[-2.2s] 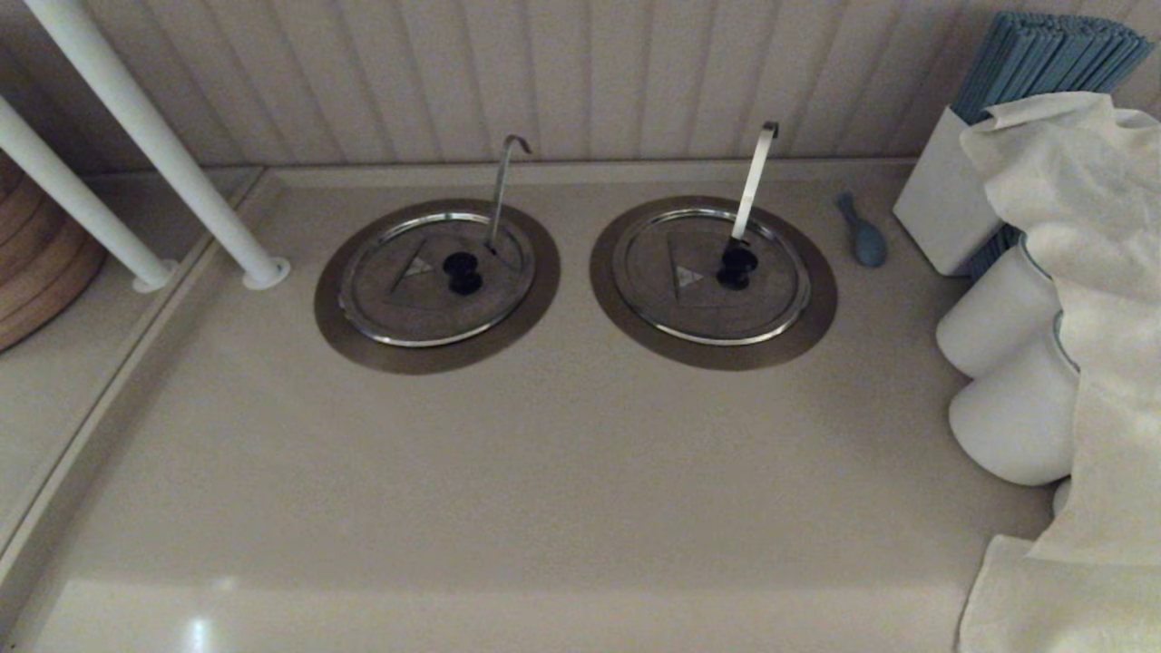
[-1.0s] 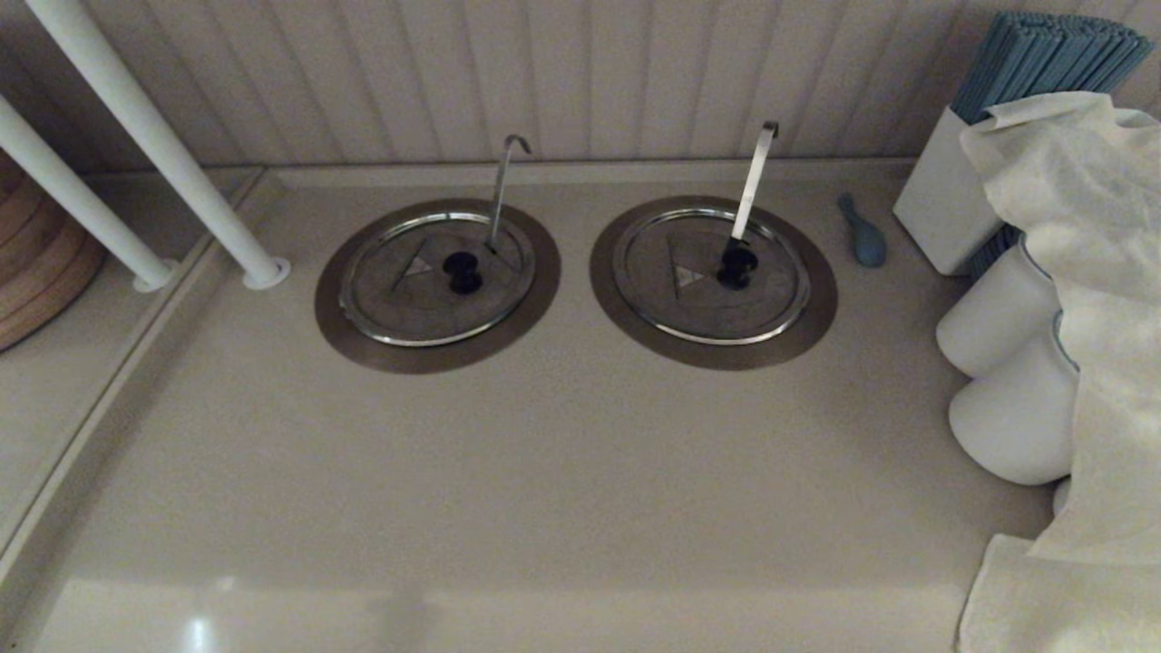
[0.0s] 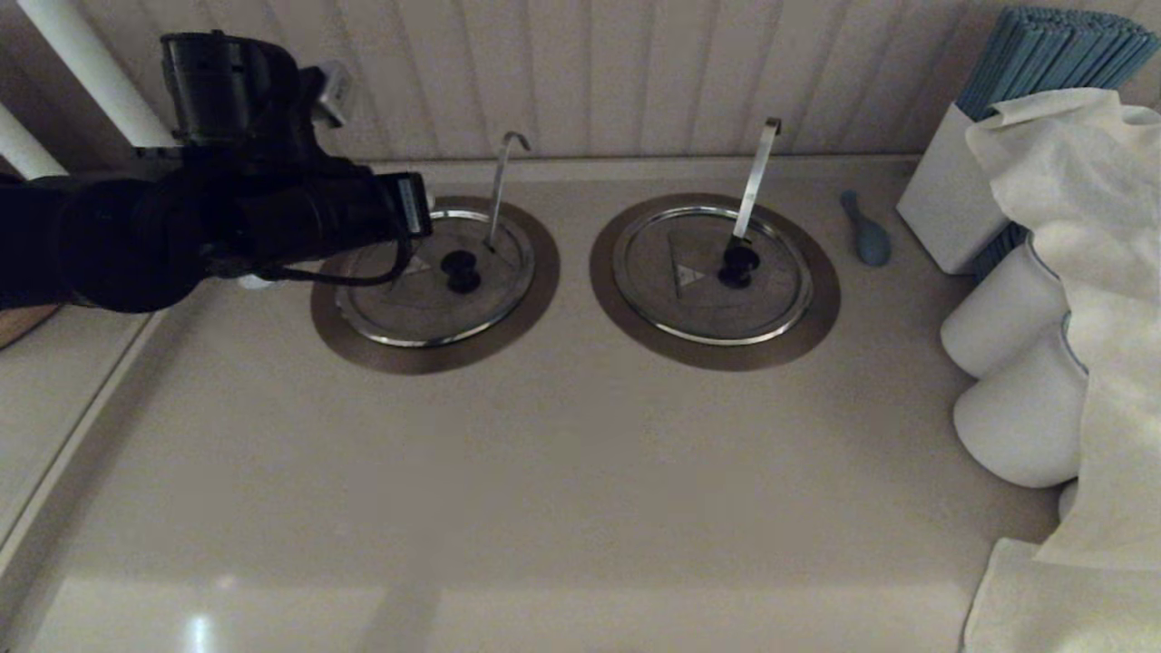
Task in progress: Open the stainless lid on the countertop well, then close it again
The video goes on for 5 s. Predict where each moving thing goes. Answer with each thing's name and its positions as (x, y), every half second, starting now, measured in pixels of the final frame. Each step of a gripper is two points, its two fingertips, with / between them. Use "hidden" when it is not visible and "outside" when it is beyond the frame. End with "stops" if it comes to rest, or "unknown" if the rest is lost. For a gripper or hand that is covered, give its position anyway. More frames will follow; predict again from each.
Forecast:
robot's left gripper: (420, 201)/(430, 200) (408, 222)/(464, 217) (411, 246)/(483, 241) (412, 233)/(490, 227) (416, 241)/(495, 236) (422, 245)/(500, 242) (421, 259)/(497, 255) (414, 247)/(490, 240) (415, 257)/(490, 251) (410, 254)/(484, 248) (398, 243)/(473, 236)

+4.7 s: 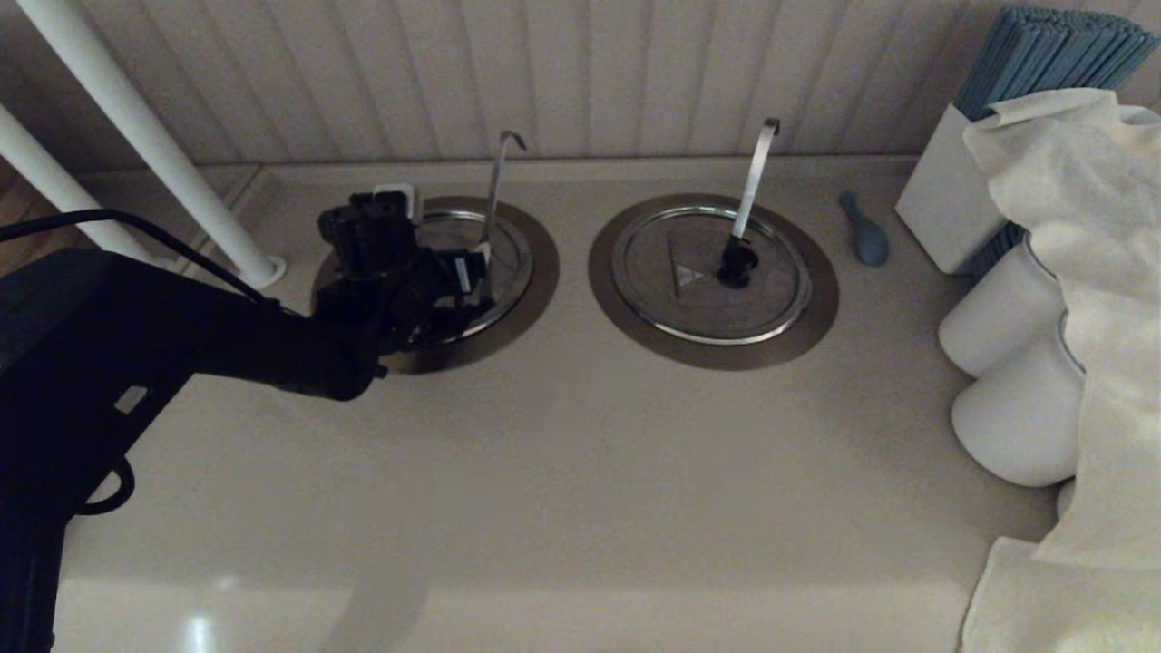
hinged stainless lid with black knob: (441, 270) (441, 270) (441, 270) (441, 270) (441, 270) (439, 268) (433, 263) (425, 256) (415, 249) (402, 243) (391, 240)
robot's left gripper: (406, 251)/(481, 245) (395, 241)/(471, 234) (412, 252)/(487, 246) (414, 257)/(490, 257) (410, 253)/(485, 253) (403, 243)/(480, 241) (393, 235)/(471, 232) (375, 222)/(455, 217) (355, 211)/(436, 203) (333, 203)/(415, 193) (303, 199)/(385, 187)

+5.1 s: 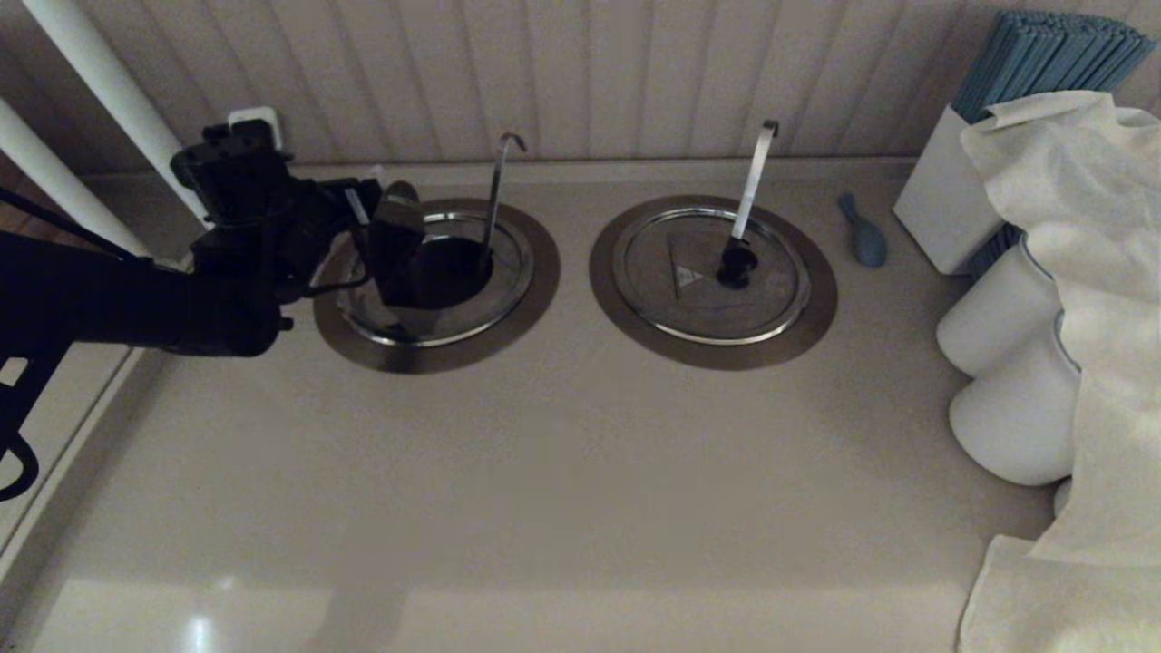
hinged stainless lid with black knob: (390, 239) (379, 238) (368, 236) (357, 250) stops
robot's left gripper: (299, 199)/(382, 187) (268, 193)/(351, 179) (239, 181)/(325, 164) (197, 133)/(294, 116) (255, 111)/(353, 93) (412, 195)/(493, 186) (448, 219)/(524, 210) (471, 232)/(543, 220) (478, 234)/(549, 221) (495, 230)/(529, 224) (493, 210)/(499, 209)

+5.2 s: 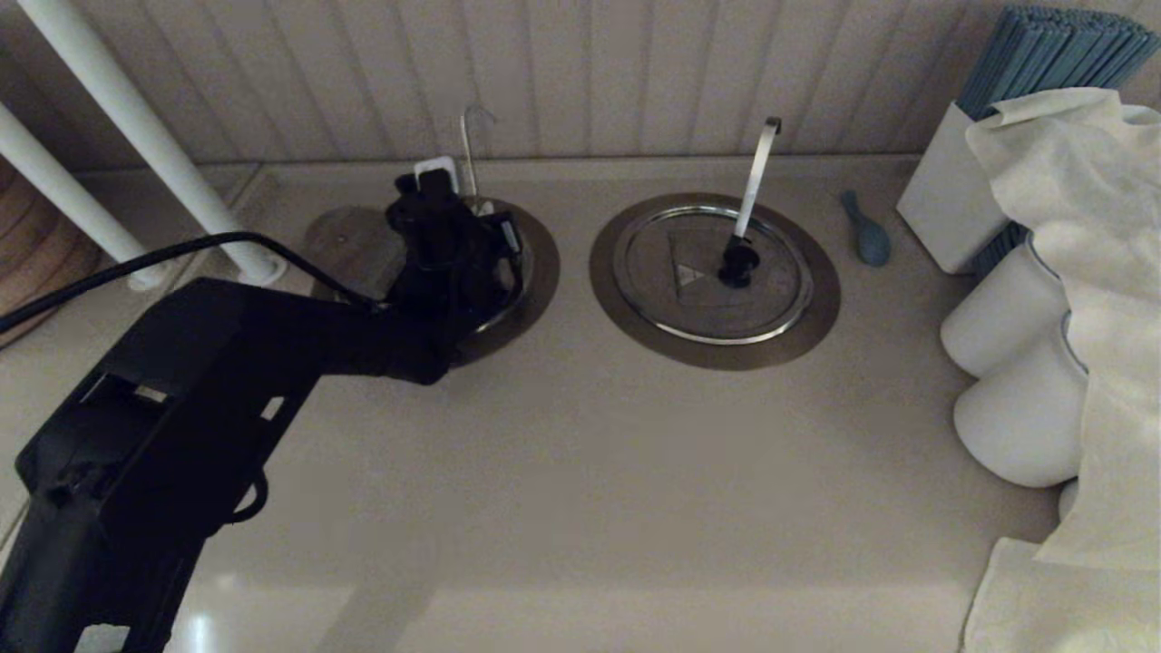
steel ladle with hooked handle: (475, 190) (422, 168) (389, 151) (397, 156) (385, 165) (389, 166) (399, 166) (410, 165) (399, 173) (385, 183) (400, 184)
robot's left gripper: (487, 205)/(492, 204) (440, 181)/(445, 181) (408, 159)/(412, 158) (429, 169)/(433, 169) (417, 180)/(421, 180) (395, 185)/(399, 185) (402, 173)/(406, 173) (432, 174)/(436, 173) (431, 182)/(436, 182) (409, 198)/(414, 198) (417, 203)/(421, 203)

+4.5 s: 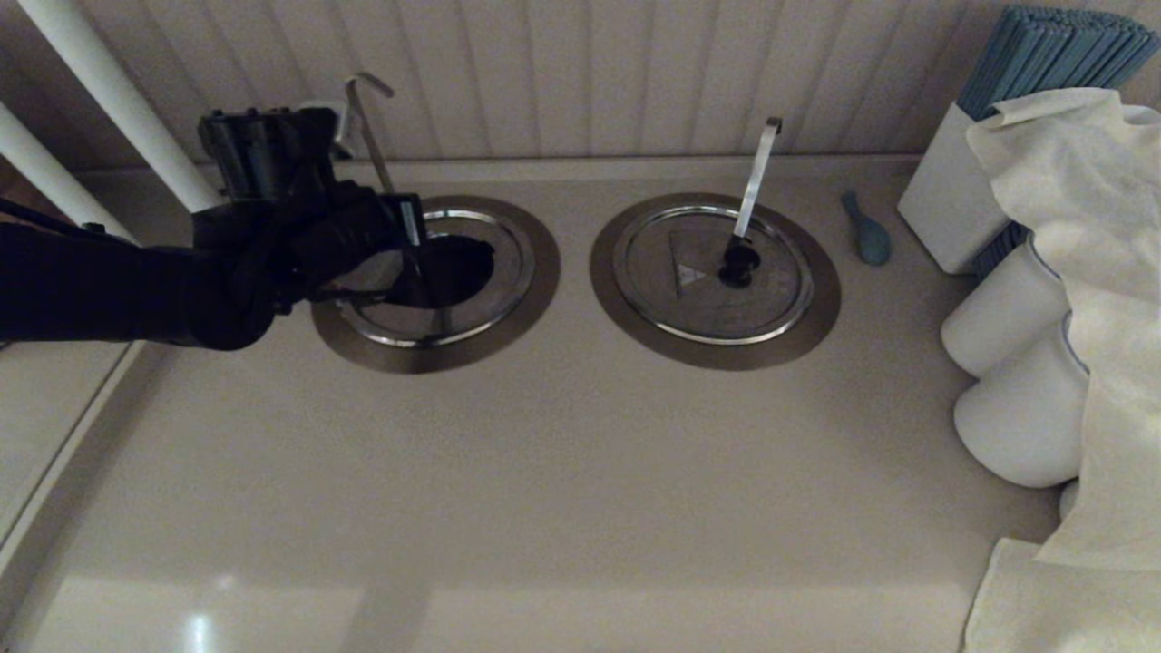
steel ladle with hooked handle: (385, 183) (399, 184) (417, 185) (431, 189) (404, 195) (414, 185) (423, 199) (405, 200) (392, 191) (418, 191) (423, 198)
robot's left gripper: (411, 198)/(415, 198) (415, 202)/(419, 202) (444, 196)/(447, 196) (458, 200)/(462, 199) (419, 214)/(423, 214) (415, 184)/(419, 184) (444, 221)/(448, 221) (416, 222)/(420, 222) (400, 192)/(405, 192) (447, 199)/(451, 199) (421, 207)/(425, 207)

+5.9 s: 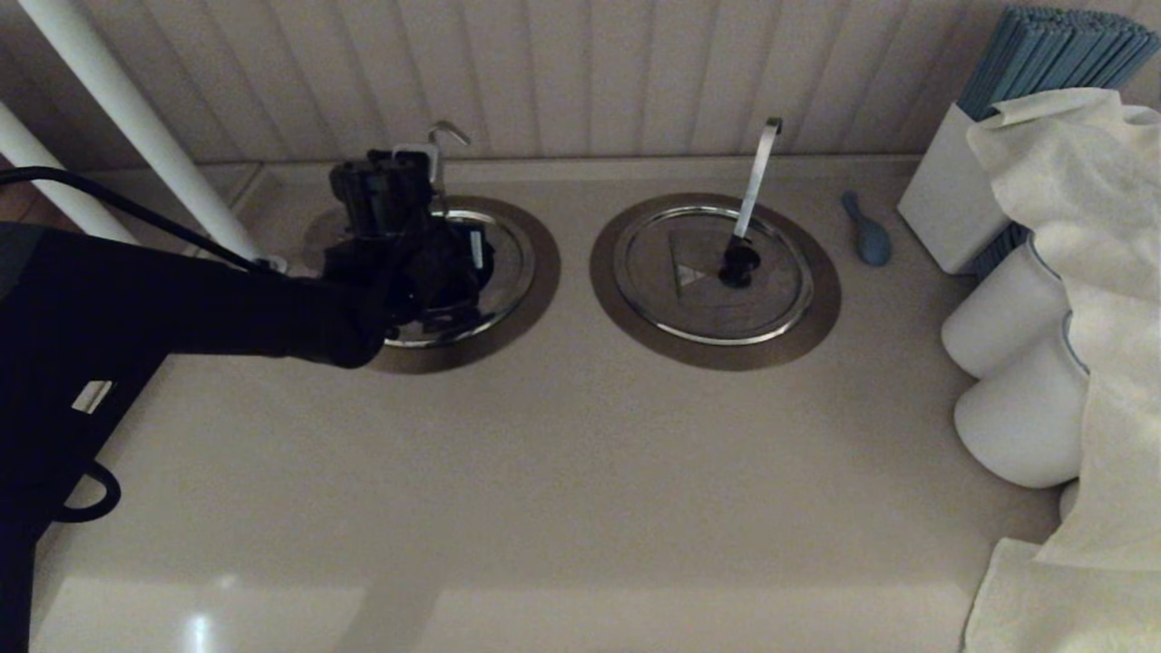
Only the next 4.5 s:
steel ladle with hooked handle: (446, 214) (468, 207) (489, 200) (498, 205) (505, 211) stops
robot's left gripper: (459, 223)/(463, 223) (451, 225)/(483, 225) (424, 205)/(489, 203) (390, 184)/(470, 180) (298, 165)/(384, 150) (275, 185)/(358, 162) (276, 235)/(356, 203) (279, 248)/(360, 219) (287, 259)/(367, 231) (300, 259)/(380, 231)

